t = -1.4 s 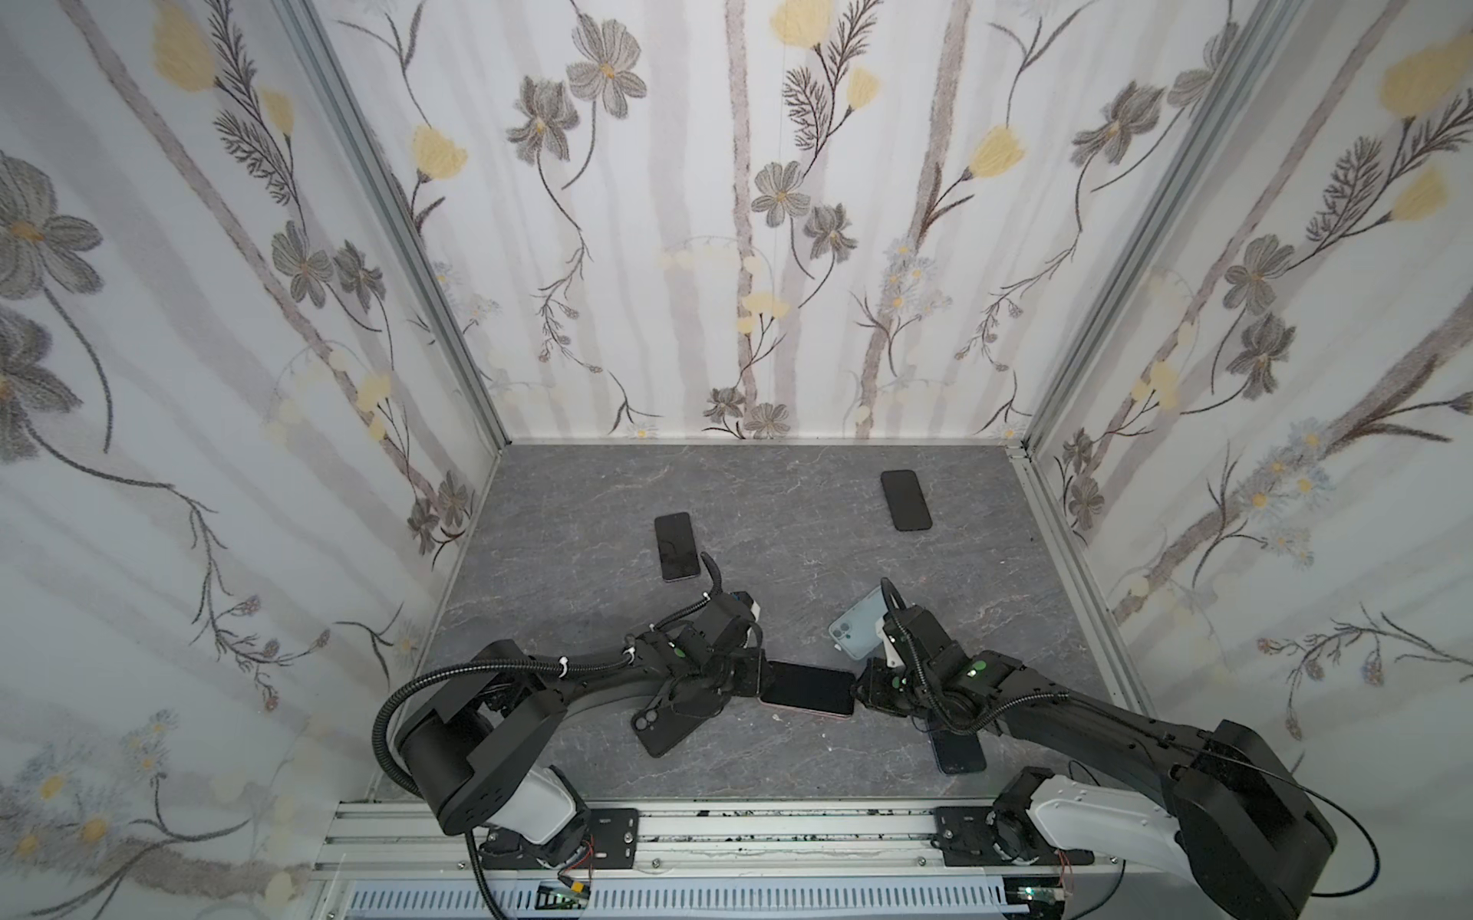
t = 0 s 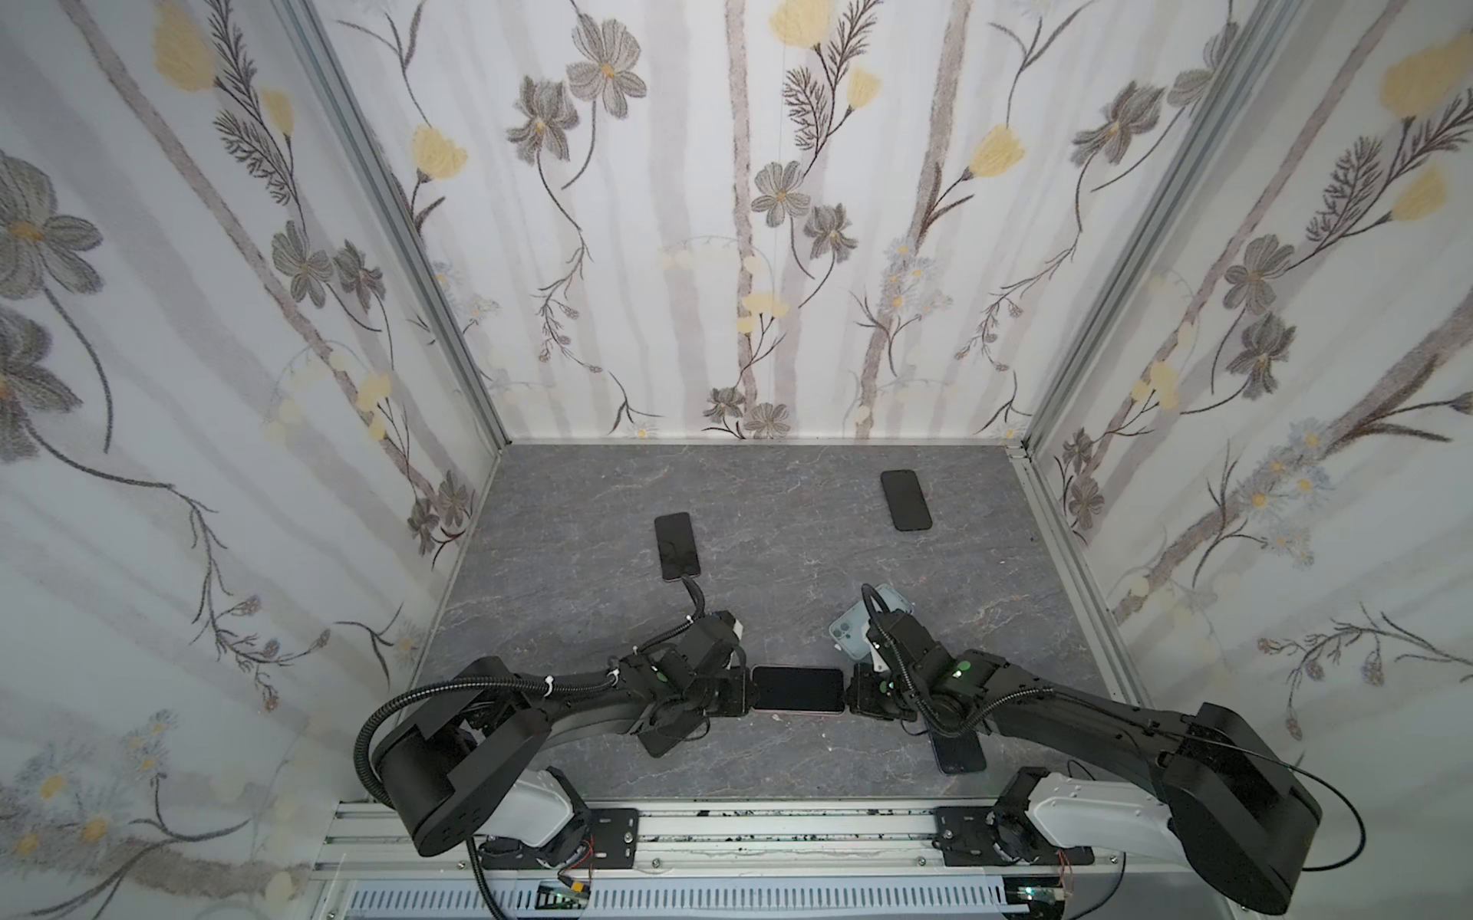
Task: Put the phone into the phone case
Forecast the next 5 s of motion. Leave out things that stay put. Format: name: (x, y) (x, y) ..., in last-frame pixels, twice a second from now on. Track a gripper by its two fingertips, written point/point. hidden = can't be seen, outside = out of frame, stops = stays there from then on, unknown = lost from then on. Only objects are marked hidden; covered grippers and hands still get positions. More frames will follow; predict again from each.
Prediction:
robot's left gripper: (748, 697)/(757, 697) (748, 698)/(757, 697) (748, 697)/(757, 697) (748, 697)/(757, 697) (748, 697)/(758, 696) (748, 674)/(760, 674) (747, 664)/(758, 663) (750, 670)/(759, 670) stops
robot's right gripper: (844, 698)/(847, 699) (846, 710)/(848, 710) (842, 699)/(847, 700) (841, 704)/(844, 705) (843, 707)/(846, 707) (836, 670)/(845, 671) (843, 663)/(850, 663) (840, 672)/(846, 672) stops

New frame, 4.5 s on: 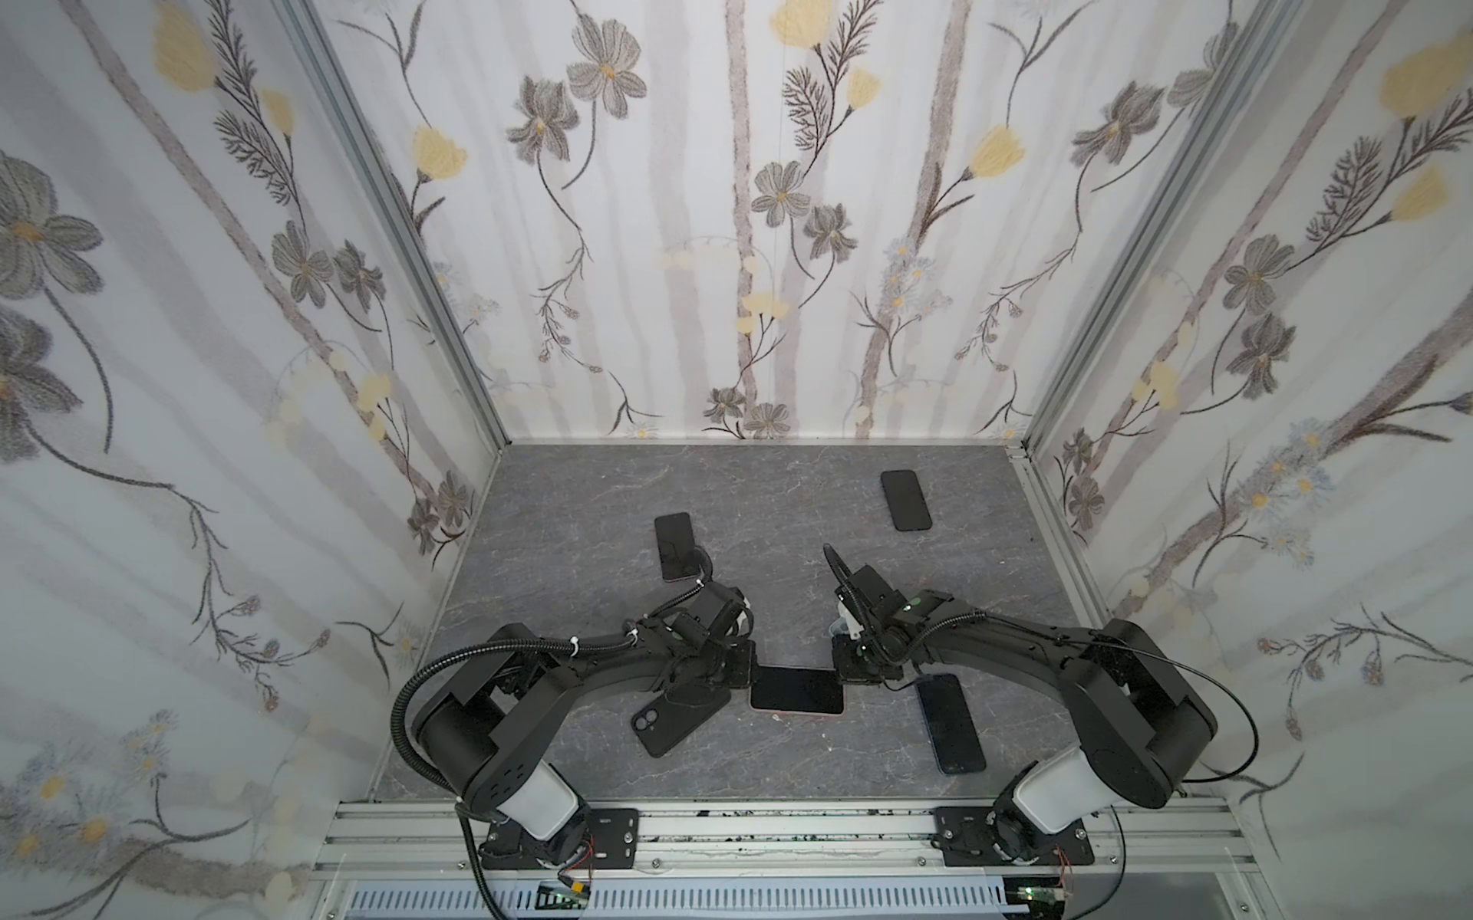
robot's left gripper: (752, 675)/(759, 675) (752, 674)/(760, 674) (752, 673)/(760, 673) (755, 638)/(764, 639) (719, 586)/(739, 593) (714, 621)/(747, 657) (716, 652)/(739, 723) (704, 667)/(721, 739) (698, 675)/(714, 747) stops
robot's right gripper: (841, 681)/(845, 681) (839, 679)/(845, 678) (841, 675)/(850, 674) (815, 620)/(829, 617) (822, 576)/(851, 563) (795, 651)/(827, 595) (797, 704)/(809, 639) (801, 734)/(801, 669) (799, 721)/(802, 661) (796, 716)/(798, 663) (790, 701)/(795, 660)

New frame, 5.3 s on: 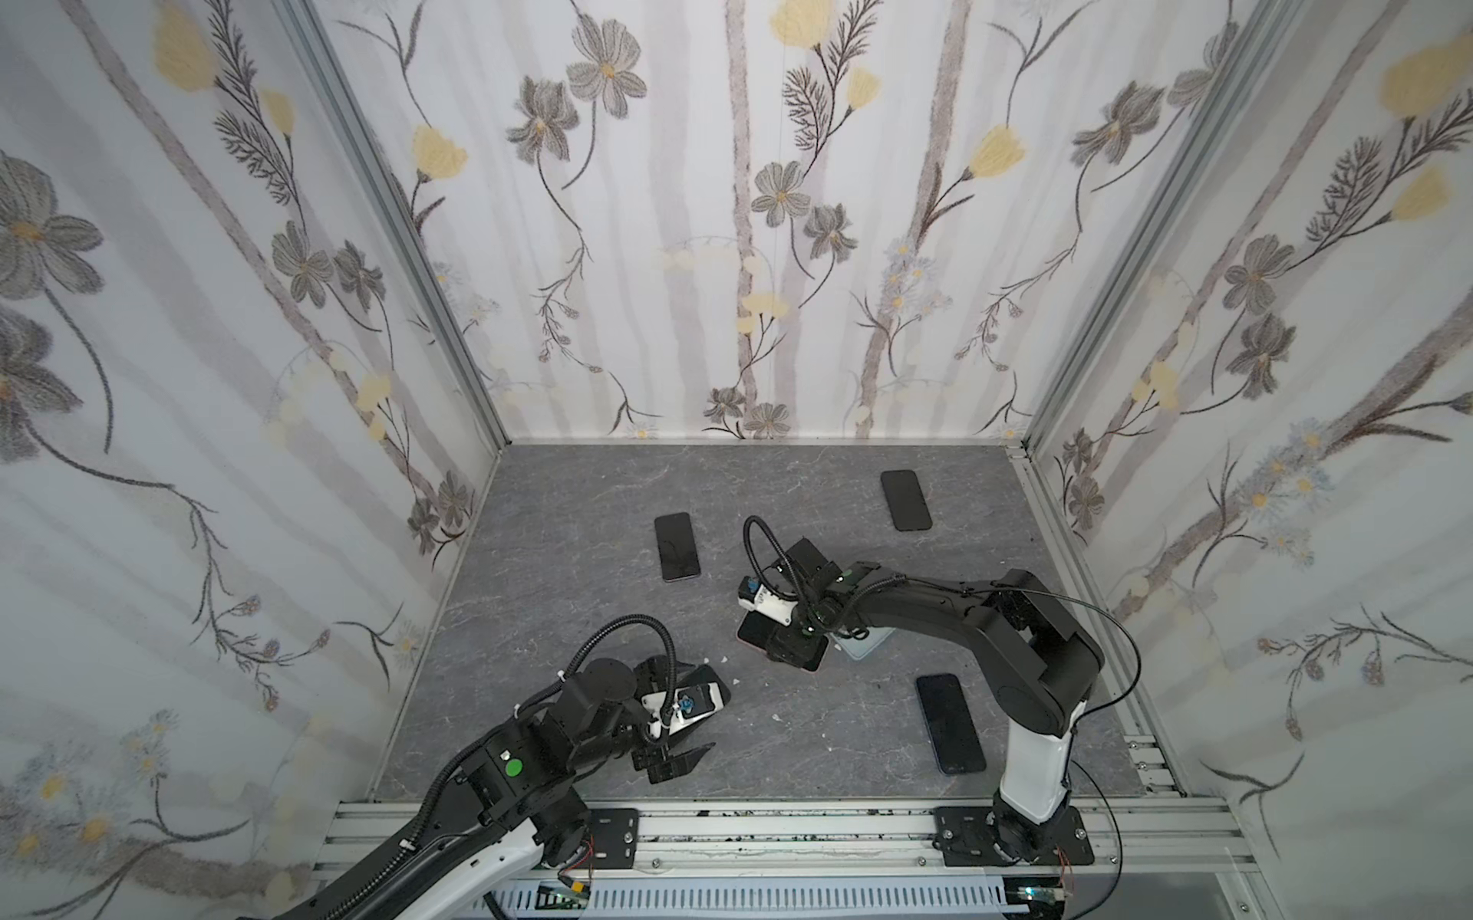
black phone: (782, 639) (778, 566) (803, 526) (827, 511) (838, 511) stops
pink phone case: (782, 642) (778, 566) (803, 526) (827, 511) (838, 511) stops
robot's left gripper: (695, 674)/(713, 745) (698, 671)/(716, 742) (697, 667)/(716, 737) (696, 664)/(717, 734) (697, 666)/(716, 735) (695, 657)/(717, 725) (752, 581)/(797, 620) (802, 620)/(859, 633) (825, 641)/(858, 646) (822, 641)/(847, 646) (809, 640)/(821, 644)
robot's right gripper: (775, 660)/(791, 626) (763, 577)/(794, 562) (793, 528)/(826, 525) (819, 516)/(852, 515) (822, 516)/(868, 514) (832, 506)/(882, 501) (873, 539)/(929, 535) (918, 589)/(978, 592) (934, 591)/(995, 597) stops

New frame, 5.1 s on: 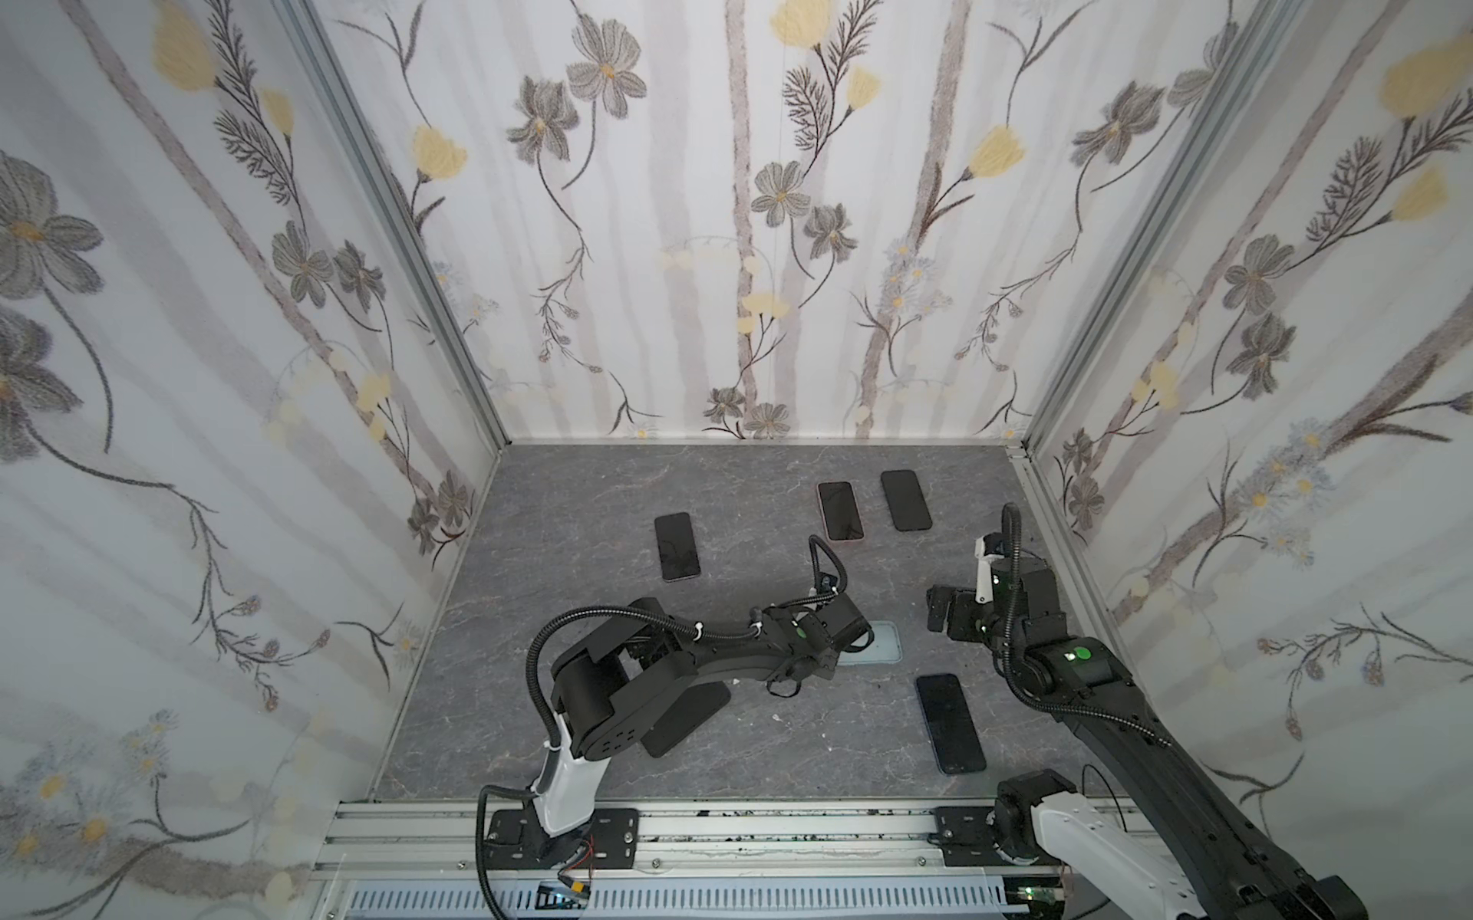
light blue phone case: (854, 644) (815, 661) (777, 655) stops
dark phone with blue edge: (948, 722) (948, 722) (948, 722) (946, 723) (939, 725) (925, 727) (918, 725) (912, 720) (905, 711) (882, 669) (854, 625)
robot's left gripper: (803, 641)/(813, 645) (762, 643)/(770, 646) (725, 649)/(733, 650) (714, 610)/(737, 610) (701, 588)/(726, 591) (696, 592)/(722, 597) (694, 590)/(720, 596) (694, 591)/(720, 597) (695, 593)/(721, 599) (706, 593)/(731, 599) (772, 565)/(794, 570)
robot's right gripper: (930, 593)/(990, 599) (925, 595)/(984, 603) (930, 650)/(985, 678) (926, 691)/(986, 719) (909, 713)/(963, 734) (889, 733)/(948, 748) (892, 743)/(940, 752) (892, 742)/(936, 748) (883, 731)/(925, 734) (873, 700)/(915, 700) (837, 639)/(877, 632)

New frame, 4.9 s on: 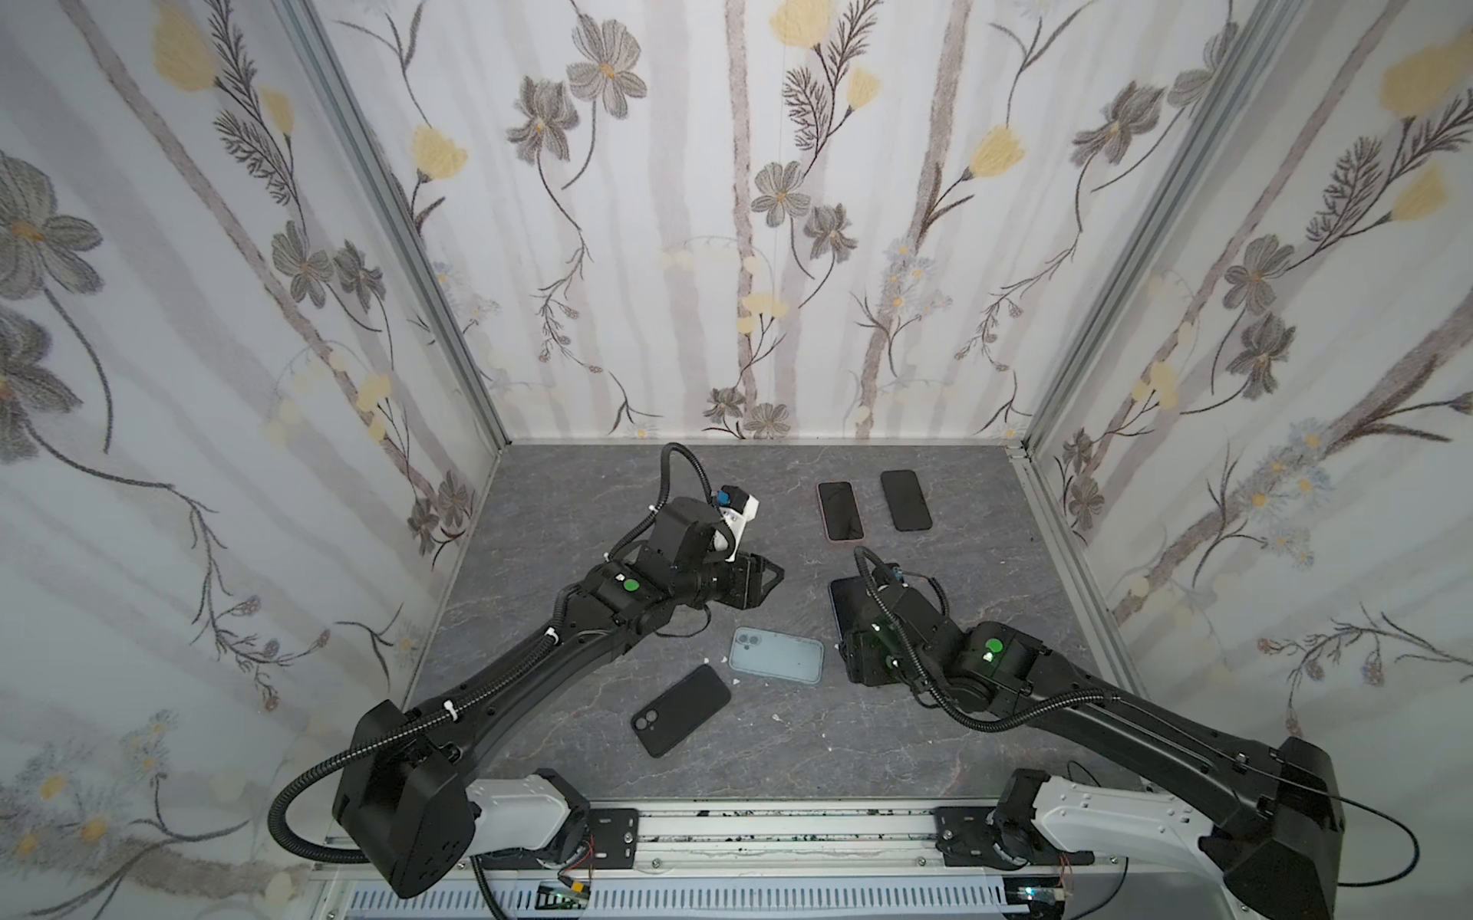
dark phone with blue edge: (861, 628) (828, 611) (806, 599) (791, 570) (778, 534) (746, 499) (746, 492) (742, 492) (738, 491) (766, 495) (801, 501)
robot's left gripper: (759, 568)/(782, 574) (791, 572)/(807, 573) (791, 575)/(793, 575) (772, 537)/(774, 537) (751, 512)/(753, 512) (710, 480)/(712, 480) (698, 476)/(699, 476) (689, 477)/(690, 478) (680, 477)/(681, 478) (668, 475)/(673, 478) (666, 526)/(697, 519)
robot's right gripper: (844, 649)/(884, 644) (805, 630)/(844, 615) (795, 632)/(833, 614) (775, 595)/(816, 575) (744, 540)/(797, 516) (842, 508)/(889, 496) (827, 517)/(844, 506) (772, 518)/(777, 506) (773, 510)/(773, 507) (781, 506)/(781, 505) (859, 559)/(861, 560)

